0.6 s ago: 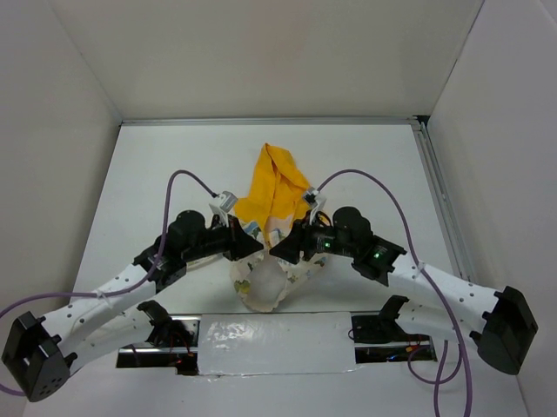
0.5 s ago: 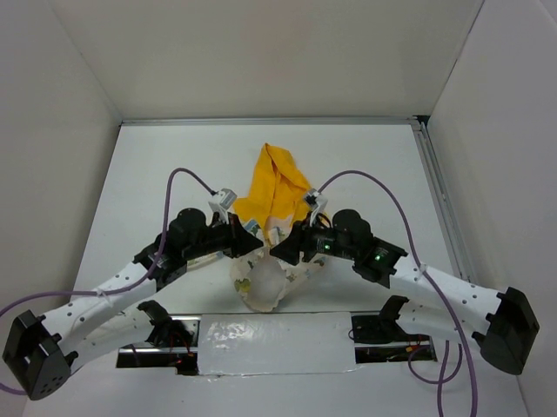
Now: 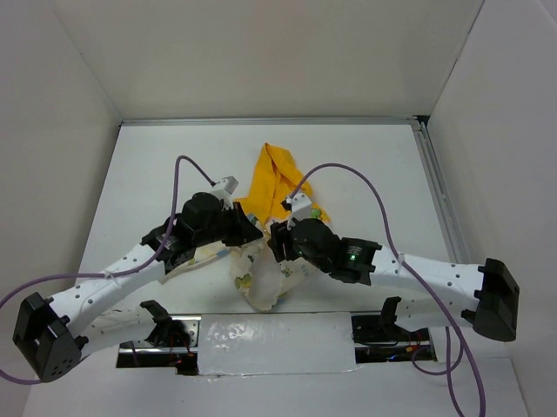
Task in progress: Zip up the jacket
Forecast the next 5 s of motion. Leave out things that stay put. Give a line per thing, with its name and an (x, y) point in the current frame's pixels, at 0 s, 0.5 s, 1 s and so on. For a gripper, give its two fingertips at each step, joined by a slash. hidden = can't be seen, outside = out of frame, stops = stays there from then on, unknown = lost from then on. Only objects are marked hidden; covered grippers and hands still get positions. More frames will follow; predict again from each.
robot's left gripper: (261, 232)/(261, 232) (260, 232)/(260, 232) (260, 232)/(261, 232) (261, 234)/(262, 234) (264, 236)/(265, 236) (256, 241)/(261, 241) (246, 244)/(267, 244) (252, 245)/(264, 240) (255, 241)/(256, 241) (252, 243)/(253, 243) (250, 257)/(250, 257)
robot's right gripper: (268, 243)/(285, 234) (264, 240)/(281, 231) (267, 238)/(274, 233) (271, 235)/(271, 235) (272, 230)/(272, 230) (271, 228)/(271, 228) (265, 228)/(265, 228) (262, 236)/(262, 236) (258, 240)/(258, 240) (265, 218)/(265, 218) (282, 175)/(282, 175)

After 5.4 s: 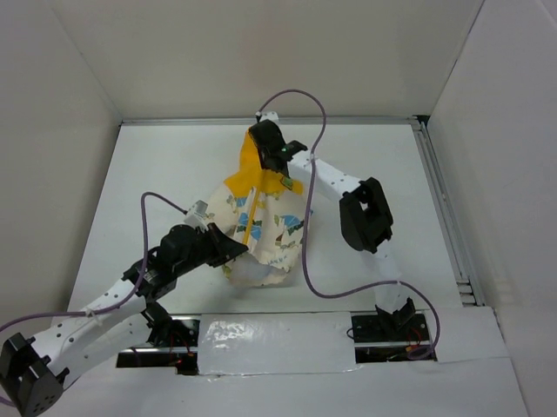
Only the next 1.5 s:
robot's left gripper: (247, 250)/(247, 249) (235, 272)/(256, 263) (213, 247)/(238, 237) (201, 219)/(225, 208)
robot's right gripper: (273, 158)/(273, 158) (305, 134)/(332, 138) (373, 146)/(396, 163) (395, 163)/(418, 183)

